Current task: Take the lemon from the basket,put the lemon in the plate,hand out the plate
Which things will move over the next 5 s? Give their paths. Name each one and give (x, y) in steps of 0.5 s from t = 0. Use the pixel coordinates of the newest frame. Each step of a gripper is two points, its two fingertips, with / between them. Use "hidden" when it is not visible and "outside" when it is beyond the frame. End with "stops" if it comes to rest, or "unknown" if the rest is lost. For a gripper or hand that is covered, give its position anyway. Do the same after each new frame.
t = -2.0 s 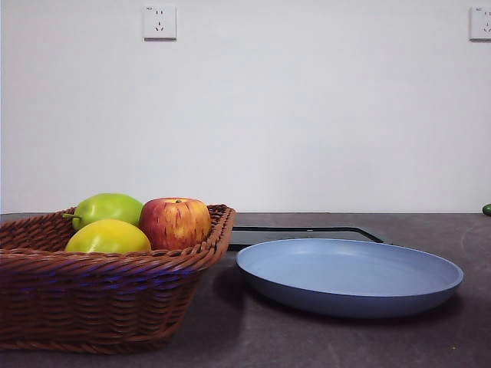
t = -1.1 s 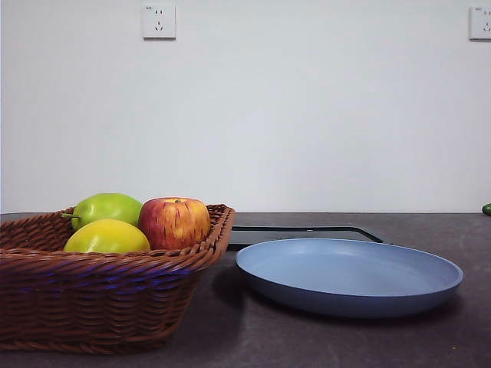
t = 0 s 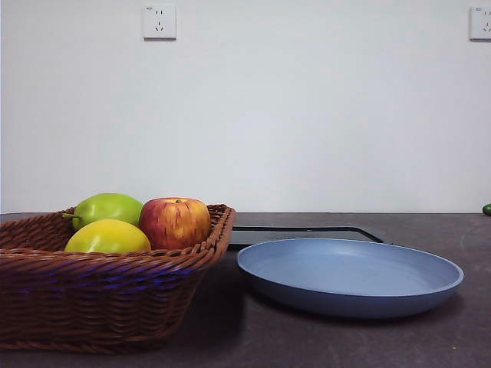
yellow lemon: (108, 249) (108, 249) (108, 249) (108, 249) (108, 249) (104, 249) (95, 250) (92, 250) (126, 190) (233, 17) (281, 45)
blue plate: (349, 277) (349, 277) (349, 277) (348, 277) (347, 277) (342, 215) (342, 151) (346, 129) (347, 127) (333, 126) (306, 118)
left gripper: outside outside (31, 60)/(31, 57) (50, 61)/(51, 58) (48, 63)/(50, 60) (36, 89)/(80, 49) (49, 189)/(130, 159) (59, 256)/(142, 254) (103, 203)/(162, 201) (215, 34)/(271, 13) (252, 62)/(322, 43)
right gripper: outside (480, 16)/(489, 30) (428, 148)/(489, 172) (422, 217)/(479, 240) (423, 262)/(452, 269) (419, 217)/(435, 218) (418, 152)/(433, 154) (422, 129)/(437, 133) (423, 125)/(438, 131) (413, 123)/(429, 131) (395, 115)/(412, 128)

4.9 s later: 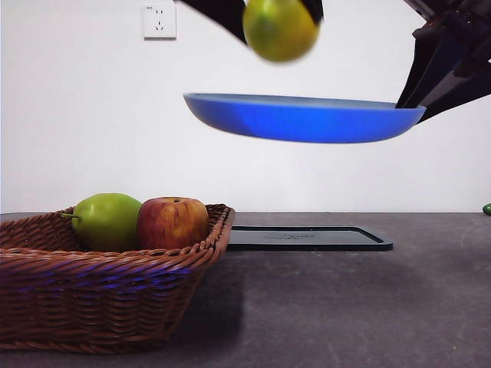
yellow lemon: (281, 28) (281, 88) (276, 120) (279, 146) (271, 188) (277, 219) stops
blue plate: (305, 117) (308, 120) (313, 149) (315, 164) (302, 197) (306, 225) stops
left gripper: (253, 46)/(320, 23) (249, 102)/(328, 92) (259, 96)/(334, 79) outside outside outside outside outside outside outside outside
right gripper: (394, 115)/(410, 127) (400, 116)/(417, 130) (403, 140)/(421, 150) (388, 156)/(396, 168) (360, 193)/(362, 205) (357, 218)/(364, 227) (352, 137)/(382, 153) (384, 0)/(413, 2) outside outside outside

